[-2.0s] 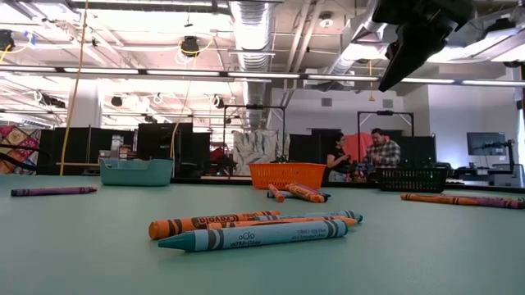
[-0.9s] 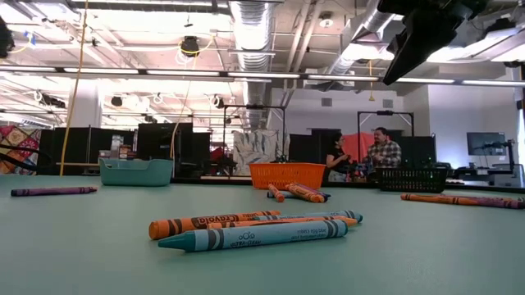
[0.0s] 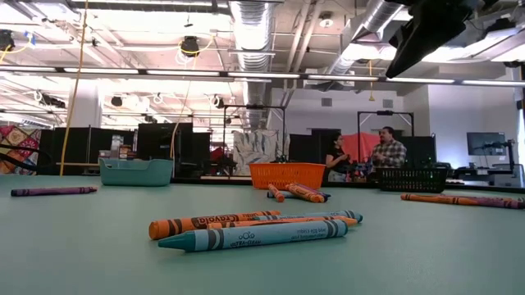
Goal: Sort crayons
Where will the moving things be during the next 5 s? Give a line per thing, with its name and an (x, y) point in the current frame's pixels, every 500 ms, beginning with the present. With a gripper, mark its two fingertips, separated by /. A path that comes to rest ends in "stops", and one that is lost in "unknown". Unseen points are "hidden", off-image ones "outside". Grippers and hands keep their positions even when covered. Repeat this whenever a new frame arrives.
teal crayon: hidden hidden hidden hidden hidden (94, 89) (114, 97) (147, 111) (143, 152) hidden hidden
robot's left gripper: outside outside outside outside outside (54, 90)/(54, 90) (131, 94)/(131, 94) (153, 110)/(153, 110) (142, 142)/(142, 142) (132, 155)/(132, 159) (109, 149)/(107, 153)
robot's right gripper: (397, 68)/(389, 75) (397, 68)/(389, 75) (397, 68)/(390, 75) (397, 68)/(390, 75) (397, 68)/(390, 75) (396, 67)/(389, 74) (431, 87)/(418, 95) (448, 22)/(427, 38) (456, 14)/(435, 31) (476, 4)/(450, 23) (475, 5)/(449, 24)

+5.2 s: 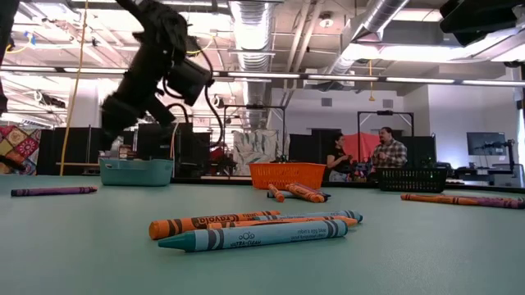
orange crayon: hidden hidden hidden hidden hidden hidden hidden hidden (123, 117) (156, 117) (197, 116)
robot's left gripper: (93, 142)/(89, 145) (21, 123)/(3, 125) outside outside outside outside outside outside (112, 125)/(112, 125) (140, 120)/(140, 120) (182, 130)/(182, 130)
robot's right gripper: (474, 6)/(448, 24) (474, 6)/(449, 25) (475, 6)/(449, 25) (475, 7)/(449, 24) (476, 8)/(449, 23) (476, 6)/(448, 22) (475, 6)/(448, 22) (475, 5)/(448, 21) (499, 36)/(468, 53) outside outside

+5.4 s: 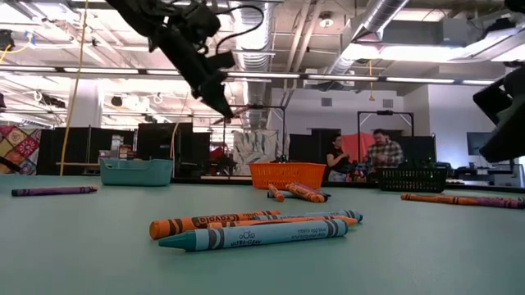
orange crayon: (230, 116) (266, 138) (286, 155) hidden hidden hidden hidden hidden hidden hidden hidden
robot's left gripper: (232, 116)/(232, 116) (268, 140)/(268, 140) (287, 154)/(288, 154) (275, 155)/(276, 157) (256, 120)/(253, 119) (228, 105)/(219, 103) (187, 95)/(172, 89) (123, 72)/(97, 60) (4, 22)/outside outside outside
robot's right gripper: outside/(493, 156) (506, 139)/(471, 148) (500, 137)/(466, 146) (501, 138)/(466, 146) (501, 137)/(466, 144) (492, 138)/(458, 144) (464, 140)/(436, 143) (419, 135)/(400, 133) (368, 90)/(353, 91) (348, 23)/(332, 31) (347, 30)/(331, 37)

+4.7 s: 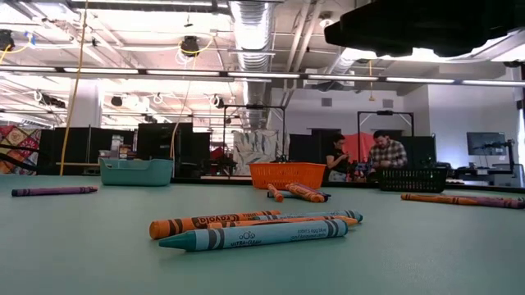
teal crayon: hidden hidden hidden hidden hidden hidden hidden (51, 76) (129, 76) (164, 77) (164, 89)
robot's left gripper: outside outside outside outside outside outside outside (54, 90)/(54, 90) (140, 79)/(140, 79) (179, 81)/(179, 81) (170, 93)/(169, 94)
robot's right gripper: (346, 29)/(331, 36) (344, 32)/(329, 38) (341, 35)/(326, 40) (341, 36)/(326, 41) (341, 36)/(327, 42) (341, 36)/(327, 42) (341, 36)/(327, 42) (341, 37)/(327, 44) (357, 46)/(340, 57) (419, 34)/(388, 55) (452, 57)/(420, 77)

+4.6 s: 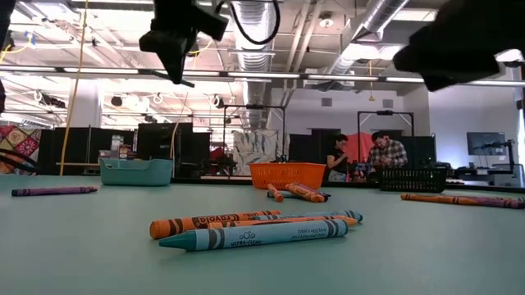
teal crayon: (168, 78) (164, 92) (161, 101) hidden hidden hidden hidden hidden hidden hidden hidden
robot's left gripper: (179, 82)/(178, 82) (170, 98)/(170, 98) (155, 117)/(155, 117) (139, 150)/(139, 150) (135, 152)/(134, 154) (130, 151)/(129, 153) (136, 153)/(132, 152) (138, 148)/(127, 145) (141, 76)/(111, 62) (119, 103)/(69, 91) (128, 95)/(75, 80)
robot's right gripper: (431, 42)/(398, 62) (451, 56)/(420, 77) (448, 54)/(419, 78) (440, 54)/(415, 78) (428, 58)/(407, 81) (428, 59)/(407, 82) (426, 62)/(404, 82) outside/(488, 147) outside outside outside

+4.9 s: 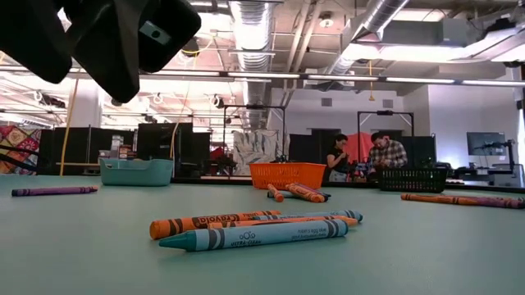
orange crayon: hidden hidden hidden hidden hidden hidden (448, 78) (320, 116) (295, 138) (290, 139) (285, 133)
robot's left gripper: (126, 96)/(73, 81) (130, 93)/(78, 77) (130, 93)/(77, 78) (128, 93)/(75, 77) (128, 93)/(75, 77) (128, 93)/(75, 77) (146, 95)/(102, 82) (170, 89)/(145, 77) (172, 61)/(163, 44) (176, 51)/(174, 31) (184, 53)/(183, 35)
robot's right gripper: outside outside outside outside outside outside (423, 77)/(423, 77) (311, 120)/(311, 120) (294, 138)/(294, 138) (287, 137)/(287, 137) (282, 130)/(282, 130)

